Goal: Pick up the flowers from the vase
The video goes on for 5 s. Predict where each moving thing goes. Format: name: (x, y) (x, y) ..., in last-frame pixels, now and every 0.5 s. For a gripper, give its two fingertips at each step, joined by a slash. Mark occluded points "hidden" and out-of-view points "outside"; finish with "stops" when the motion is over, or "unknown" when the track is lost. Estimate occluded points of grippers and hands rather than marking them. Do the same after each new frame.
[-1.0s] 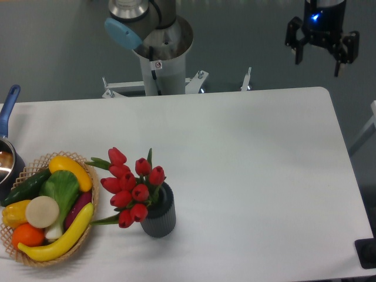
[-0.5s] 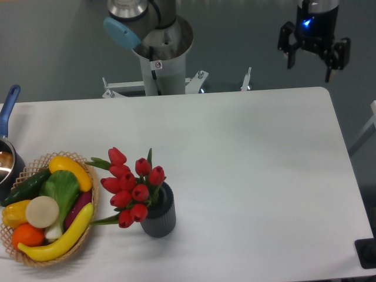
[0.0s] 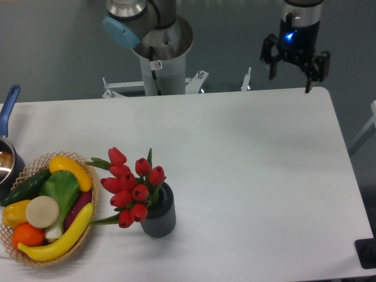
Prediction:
red tulip bouquet: (132, 188) (132, 188) (132, 188) (132, 188) (132, 188) (132, 188) (132, 188) (132, 188) (130, 189) (130, 185) (133, 176)
gripper: (307, 90)/(273, 78) (265, 113)/(232, 99) (224, 140)/(195, 120) (192, 172)/(167, 148) (176, 190)/(153, 163) (168, 195)/(145, 167) (160, 202)/(138, 173) (153, 203)/(137, 181) (150, 199)/(139, 184) (146, 196)/(135, 181) (151, 186)/(137, 171)

